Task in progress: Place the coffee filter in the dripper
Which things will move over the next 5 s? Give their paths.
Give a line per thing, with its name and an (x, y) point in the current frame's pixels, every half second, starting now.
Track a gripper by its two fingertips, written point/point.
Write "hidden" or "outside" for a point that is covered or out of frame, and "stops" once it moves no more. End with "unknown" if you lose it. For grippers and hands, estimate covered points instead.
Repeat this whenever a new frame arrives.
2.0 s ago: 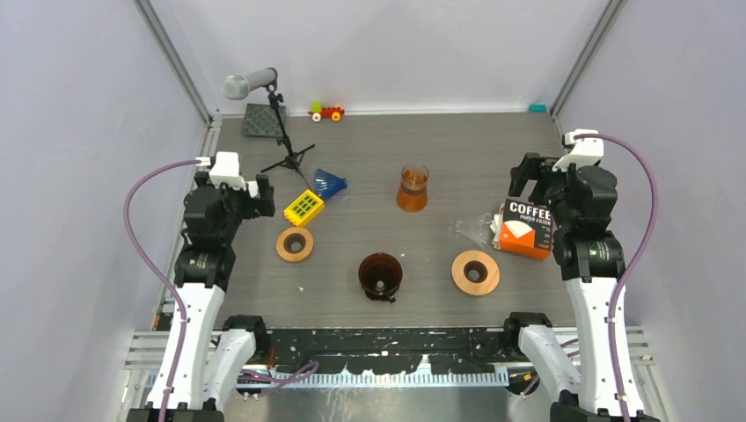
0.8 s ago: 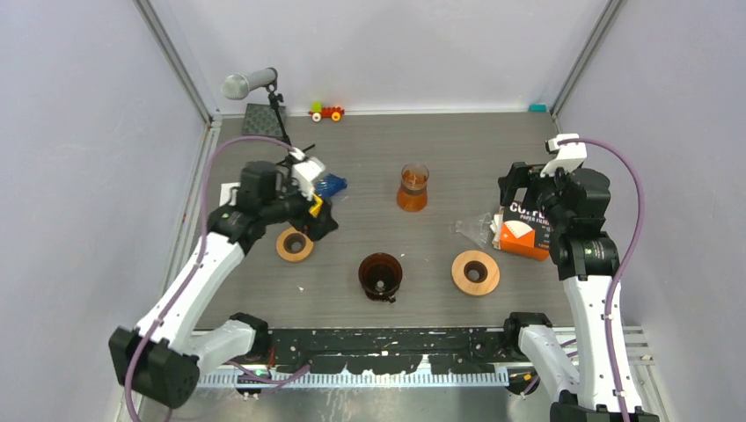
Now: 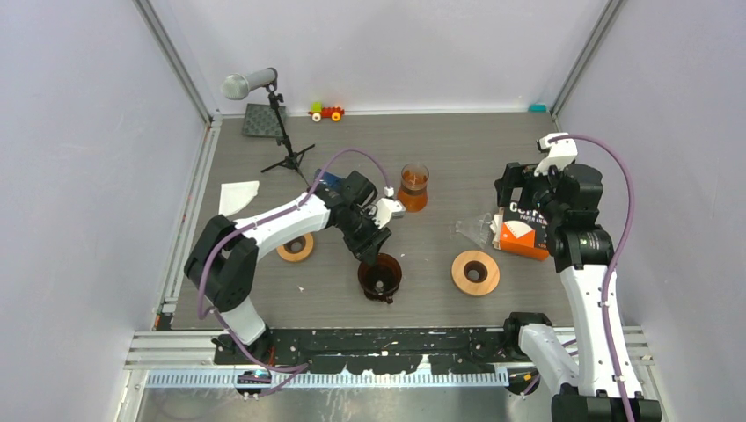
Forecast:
dark brown cup: (380, 275) (381, 270) (376, 255) (371, 240) stops
large wooden ring: (476, 273) (476, 273) (476, 273) (476, 273) (476, 273) (476, 273) (476, 273) (472, 267) (439, 245) (405, 233) (384, 232)
robot's left gripper: (368, 253)/(374, 263) (375, 253)/(376, 254) (357, 223)/(358, 224) (357, 224)/(364, 227) (342, 206)/(362, 221) (329, 205)/(351, 225) (328, 203)/(350, 224) (320, 200)/(344, 223) (288, 196)/(317, 216) (257, 210)/(290, 218) (252, 210)/(285, 215)
robot's right gripper: (498, 182)/(533, 178) (498, 182)/(533, 178) (497, 183)/(532, 180) (477, 233)/(504, 216) (468, 292)/(479, 266) (466, 298)/(473, 273) (468, 299)/(474, 278) (467, 292)/(471, 277) (436, 265)/(439, 248) (378, 249)/(379, 233) (370, 251)/(370, 236)

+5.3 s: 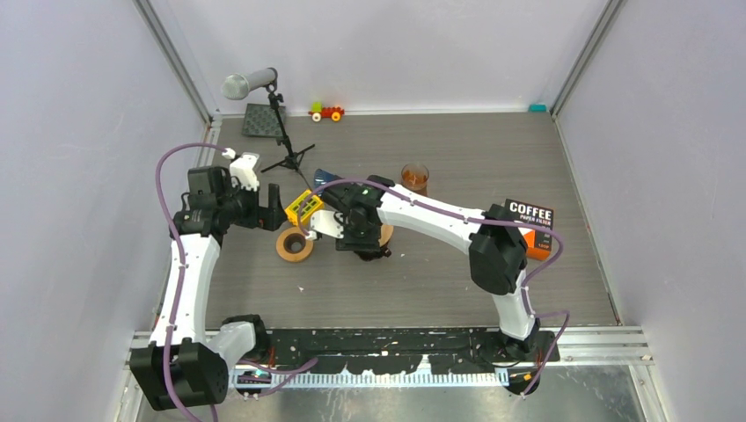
robot's left gripper: (254, 209)/(286, 216) (255, 209)/(287, 216) (256, 209)/(287, 216) (256, 209)/(287, 216) (256, 209)/(288, 216) (257, 209)/(288, 216) (264, 205)/(293, 215) (282, 200)/(309, 215) (293, 199)/(319, 215) stops
robot's right gripper: (370, 249)/(369, 234) (371, 251)/(370, 236) (369, 251)/(367, 236) (372, 257)/(370, 241) (372, 257)/(371, 241) (370, 263)/(369, 234) (387, 244)/(394, 214) (460, 217)/(485, 205) (468, 237)/(486, 232) (467, 240)/(480, 237) (470, 235)/(475, 233)

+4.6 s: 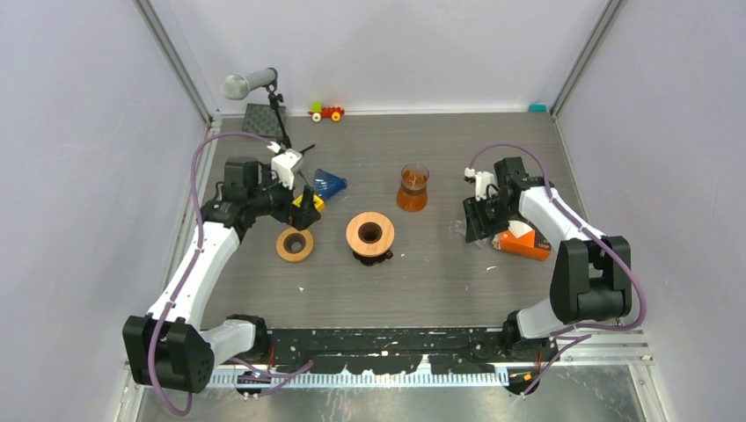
clear glass dripper cone: (474, 230) (470, 228) (467, 226) (466, 214) (422, 219) hidden (374, 215) (372, 215) (371, 219) stops
robot's left gripper: (294, 199)/(320, 215) (295, 200)/(321, 216) (296, 201)/(322, 217) (297, 199)/(323, 216) (305, 190)/(330, 205) (305, 189)/(331, 202) (309, 189)/(334, 201) (310, 189)/(336, 202) (314, 188)/(339, 201) (336, 183)/(360, 198) (339, 178)/(363, 194)
robot's right gripper: (468, 240)/(479, 236) (470, 232)/(475, 230) (464, 232)/(471, 228) (468, 220)/(468, 220) (424, 226)/(424, 225) (393, 228)/(393, 228) (386, 225)/(386, 225) (382, 226)/(382, 226) (382, 231)/(382, 231) (383, 234)/(383, 234) (384, 242)/(378, 227)

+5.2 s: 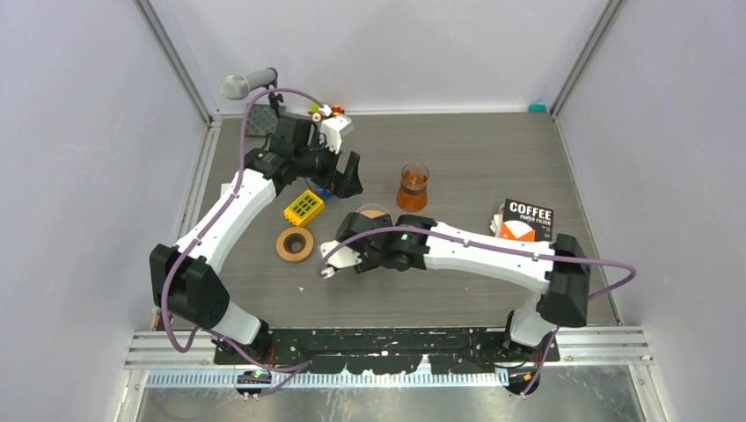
robot's left gripper: (338, 173)/(362, 189) (339, 187)/(361, 199) (346, 211)/(362, 216) (351, 213)/(361, 216) (356, 216)/(360, 217) stops
robot's right gripper: (384, 242)/(379, 222) (405, 201)/(417, 183) (391, 214)/(403, 206) (385, 222)/(392, 217) (383, 215)/(387, 213) stops

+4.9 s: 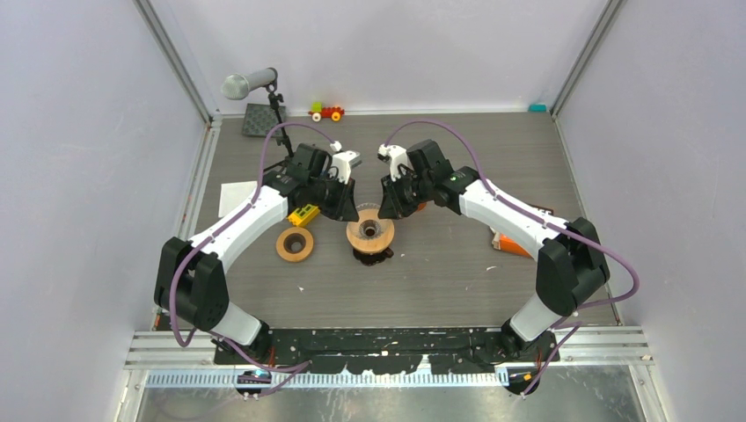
robot's left gripper: (357, 218)/(358, 219) (357, 218)/(359, 219) (357, 219)/(359, 220) (357, 220)/(359, 221) (357, 219)/(359, 220) (357, 218)/(361, 220) (356, 219)/(362, 224) (354, 218)/(360, 222) (351, 218)/(355, 221) (350, 204)/(363, 213) (338, 186)/(363, 206)
robot's right gripper: (380, 217)/(382, 215) (380, 217)/(382, 215) (380, 218)/(382, 217) (379, 219)/(381, 218) (380, 217)/(382, 216) (381, 218)/(385, 215) (383, 216)/(389, 212) (383, 217)/(391, 211) (379, 217)/(390, 209) (398, 196)/(411, 188) (457, 182)/(476, 176)

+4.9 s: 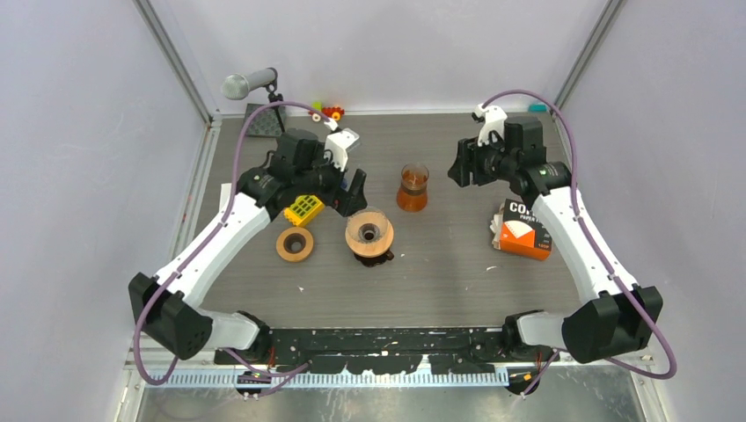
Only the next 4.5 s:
orange and black coffee filter box: (525, 230) (525, 230) (525, 230) (525, 230) (527, 231) (529, 231) (533, 228) (524, 225) (516, 223) (507, 222)
robot's right gripper: (448, 174)/(466, 168) (482, 205)/(501, 197) (493, 207)/(511, 194) (499, 211)/(515, 198) (509, 213)/(520, 203) (515, 212)/(519, 209) (521, 207)/(521, 207) (515, 188)/(515, 188) (521, 196)/(521, 196) (515, 200)/(518, 200)

